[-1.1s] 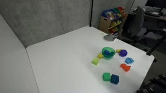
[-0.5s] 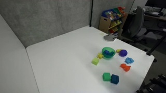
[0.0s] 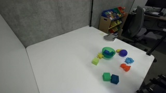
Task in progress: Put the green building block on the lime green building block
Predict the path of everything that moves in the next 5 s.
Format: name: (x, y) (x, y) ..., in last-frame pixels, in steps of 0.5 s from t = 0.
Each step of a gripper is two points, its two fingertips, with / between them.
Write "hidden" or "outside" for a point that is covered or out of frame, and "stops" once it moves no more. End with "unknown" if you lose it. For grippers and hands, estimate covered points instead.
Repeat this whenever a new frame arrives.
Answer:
gripper: outside/(162, 36) (163, 31)/(156, 35) (150, 32)/(142, 35) (136, 39)/(128, 42) (120, 46)/(114, 50) (117, 46)/(112, 51) (116, 54)/(111, 59) (114, 61)/(109, 67) (116, 68)/(109, 73) (114, 71)/(107, 75) (112, 71)/(105, 74)

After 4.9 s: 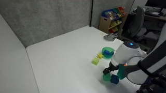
green building block: (107, 77) (107, 77) (107, 77) (107, 77) (105, 71) (104, 62) (101, 57) (98, 58) stops
gripper: (112, 71)/(105, 74) (111, 71)/(104, 75) (110, 74)/(102, 76) (109, 75)/(104, 77) (107, 70)/(103, 71) (106, 59)/(102, 61) (103, 56)/(99, 57) (100, 56)/(96, 58) (99, 54)/(92, 56) (101, 47)/(95, 50) (116, 45)/(109, 48)

